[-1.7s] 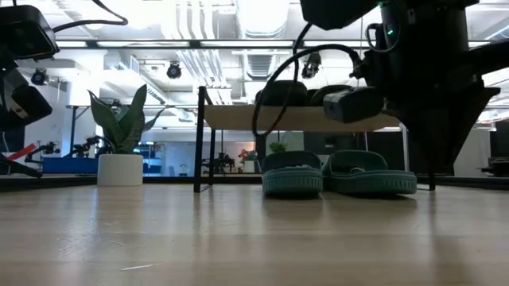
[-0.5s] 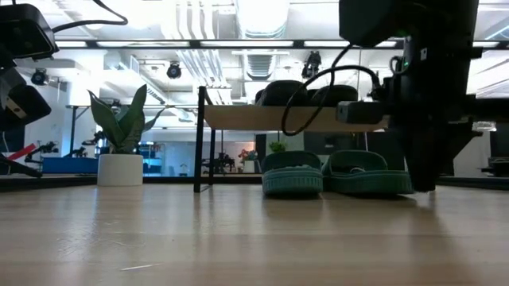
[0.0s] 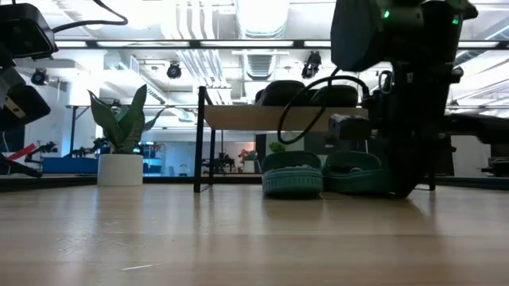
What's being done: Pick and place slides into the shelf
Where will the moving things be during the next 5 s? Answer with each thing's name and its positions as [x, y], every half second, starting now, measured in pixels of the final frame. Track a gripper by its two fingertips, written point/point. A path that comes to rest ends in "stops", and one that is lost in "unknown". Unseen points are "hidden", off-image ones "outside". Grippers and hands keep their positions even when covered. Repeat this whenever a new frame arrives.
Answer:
robot's left gripper: outside outside outside outside [8, 108]/[6, 106] [102, 102]/[101, 101] [171, 84]/[170, 82] [238, 81]/[238, 79] [256, 98]/[256, 97] [264, 100]/[264, 99] [287, 73]/[288, 71]
robot's right gripper: [387, 212]/[387, 212] [367, 194]/[367, 194] [370, 184]/[370, 184] [324, 164]/[324, 164] [328, 106]/[328, 106] [383, 55]/[383, 55] outside outside outside outside outside

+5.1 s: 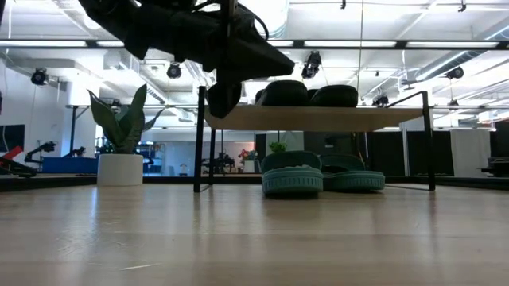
robot's left gripper: [290, 68]/[290, 67] [290, 60]/[290, 60] [269, 101]/[269, 101] [277, 124]/[277, 124] [318, 123]/[318, 123] [299, 152]/[299, 152] [300, 184]/[300, 184] [299, 173]/[299, 173] [314, 178]/[314, 178] [305, 133]/[305, 133] [258, 48]/[258, 48]
robot's right gripper: outside outside [445, 16]/[445, 16] [442, 11]/[442, 11] [442, 11]/[442, 11] [443, 15]/[443, 15] [443, 16]/[443, 16] [443, 17]/[443, 17] [443, 21]/[443, 21] [460, 71]/[460, 71] [444, 144]/[444, 144]

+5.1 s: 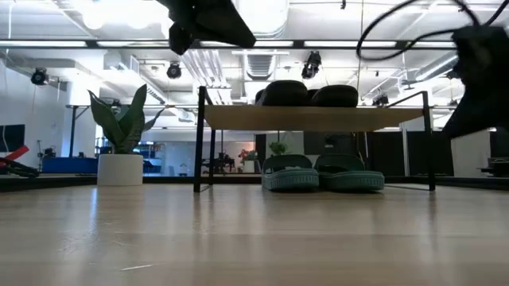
robot's left gripper: [253, 41]/[253, 41] [252, 34]/[252, 34] [252, 35]/[252, 35] [252, 35]/[252, 35] [250, 39]/[250, 39] [252, 51]/[252, 51] [279, 16]/[279, 16] outside outside outside [176, 3]/[176, 3]
robot's right gripper: [438, 155]/[438, 155] [412, 177]/[412, 177] [383, 195]/[383, 195] [365, 199]/[365, 199] [353, 197]/[353, 197] [380, 186]/[380, 186] outside outside outside outside outside

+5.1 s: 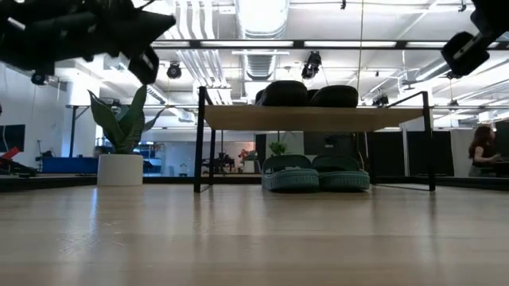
robot's left gripper: [172, 14]/[172, 14] outside [145, 34]/[145, 34] [147, 61]/[147, 61] [147, 55]/[147, 55] [147, 56]/[147, 56] [149, 65]/[149, 65] [146, 85]/[146, 85] [127, 93]/[127, 93] [122, 49]/[122, 49] [123, 53]/[123, 53]
robot's right gripper: [467, 3]/[467, 3] outside [467, 2]/[467, 2] [455, 23]/[455, 23] [424, 52]/[423, 52] [408, 85]/[408, 85] [400, 89]/[400, 89] [400, 96]/[400, 96] [400, 85]/[400, 85] [395, 88]/[395, 88] [395, 88]/[395, 88]

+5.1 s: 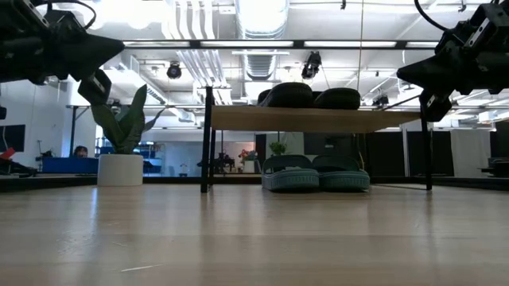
robot's left gripper: [124, 54]/[124, 54] [131, 59]/[131, 59] [131, 59]/[131, 59] [131, 62]/[131, 62] stops

